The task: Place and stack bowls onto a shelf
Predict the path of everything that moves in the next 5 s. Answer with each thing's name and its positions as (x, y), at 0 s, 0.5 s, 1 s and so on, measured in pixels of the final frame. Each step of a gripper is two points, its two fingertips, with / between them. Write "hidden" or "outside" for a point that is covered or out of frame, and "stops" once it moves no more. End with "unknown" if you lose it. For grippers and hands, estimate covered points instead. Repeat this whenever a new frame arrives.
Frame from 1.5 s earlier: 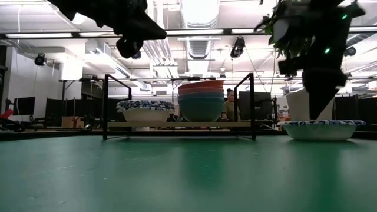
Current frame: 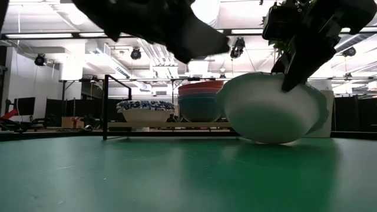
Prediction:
white bowl with blue patterned rim: (272, 108) (269, 107) (249, 94) (201, 63) (160, 45) (147, 78) (145, 92) (145, 95) (145, 106) stops
robot's left gripper: (226, 45)/(224, 38) (247, 77)/(245, 73) (241, 85)/(241, 85) (210, 70)/(210, 70) (154, 31)/(154, 31) (152, 72)/(152, 72) (151, 79)/(153, 81) (158, 71)/(159, 72) (152, 85)/(152, 85) (160, 54)/(160, 54) (117, 22)/(117, 22)
robot's right gripper: (285, 92)/(285, 92) (284, 91)/(284, 91) (281, 85)/(279, 87) (283, 27)/(274, 42) outside/(276, 12) (277, 17)/(268, 31) (274, 24)/(265, 37) (265, 24)/(256, 37) (259, 39)/(252, 52) (275, 34)/(264, 46) (309, 22)/(295, 31)

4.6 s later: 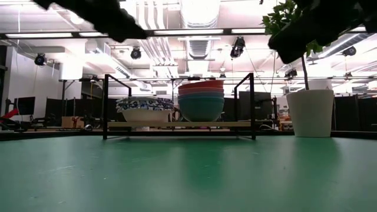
robot's left gripper: (151, 40)/(151, 40) (112, 18)/(112, 18) (100, 28)/(100, 28) (99, 37)/(99, 37) (101, 45)/(101, 45) (102, 51)/(102, 51) (103, 59)/(103, 59) (104, 66)/(104, 66) (104, 74)/(104, 74) (104, 83)/(104, 83) (103, 92)/(103, 92)
robot's right gripper: (282, 35)/(270, 46) (314, 22)/(300, 31) (304, 24)/(298, 28) (303, 29)/(300, 31) (294, 71)/(293, 71) (292, 62)/(292, 63) (292, 64)/(292, 64) stops

